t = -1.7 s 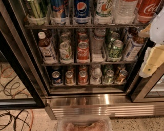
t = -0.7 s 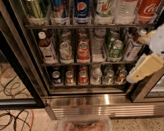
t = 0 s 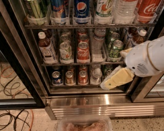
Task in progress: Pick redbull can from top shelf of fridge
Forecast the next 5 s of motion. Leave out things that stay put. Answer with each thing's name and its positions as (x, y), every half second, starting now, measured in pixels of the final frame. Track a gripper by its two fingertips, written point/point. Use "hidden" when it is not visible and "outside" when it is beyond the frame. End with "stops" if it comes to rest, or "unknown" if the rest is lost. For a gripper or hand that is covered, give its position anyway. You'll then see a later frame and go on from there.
robot gripper with yellow fingers: (102, 86)/(120, 52) (91, 89)/(119, 59) (71, 88)/(107, 65) (57, 85)/(97, 71) (60, 81)/(99, 72) (79, 58)/(114, 61) (98, 35)/(129, 50) (97, 36)/(127, 50) (96, 38)/(126, 50) (83, 45)/(120, 51) (69, 52)/(114, 53)

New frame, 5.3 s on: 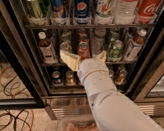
robot gripper with yellow fingers: (61, 51)/(105, 51) (57, 51)/(101, 49) (49, 50)/(95, 46) (42, 48)/(89, 42) (33, 47)/(83, 36) (24, 45)/(75, 29) (23, 44)/(74, 28) (23, 41)/(72, 26) (26, 36)/(75, 22) (26, 31)/(76, 18) (25, 26)/(74, 15)

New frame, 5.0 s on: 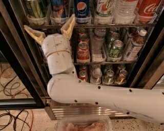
robot gripper with yellow fingers: (25, 26)/(74, 15) (26, 25)/(72, 14) (29, 21)/(68, 12) (34, 16)/(65, 10) (37, 14)/(68, 8) (39, 12)/(72, 6) (41, 11)/(75, 6) (46, 9)/(71, 5) (45, 9)/(69, 5) (42, 8)/(68, 3) (42, 7)/(67, 3)

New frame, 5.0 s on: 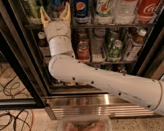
blue and silver Red Bull can: (58, 9) (57, 9) (57, 8) (57, 7) (57, 5) (57, 5) (58, 11) (58, 8) (58, 4) (57, 3) (57, 8)
robot gripper with yellow fingers: (42, 7)/(67, 3) (44, 6)/(66, 3) (47, 6)/(65, 3) (48, 4)/(65, 2) (48, 2)/(65, 1) (48, 2)/(66, 1) (49, 9)/(67, 5) (48, 6)/(67, 3) (47, 2)/(67, 1) (47, 2)/(67, 1) (47, 8)/(67, 4)

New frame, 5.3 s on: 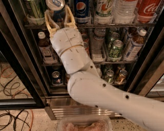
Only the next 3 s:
blue and silver Red Bull can: (57, 12) (59, 33) (60, 41) (53, 47) (30, 67) (30, 67) (35, 67)
robot gripper with yellow fingers: (47, 11)/(67, 6) (49, 35)/(68, 28) (49, 43)/(68, 36) (42, 50)/(61, 41) (20, 72)/(40, 58) (19, 72)/(40, 57) (25, 71)/(44, 57)

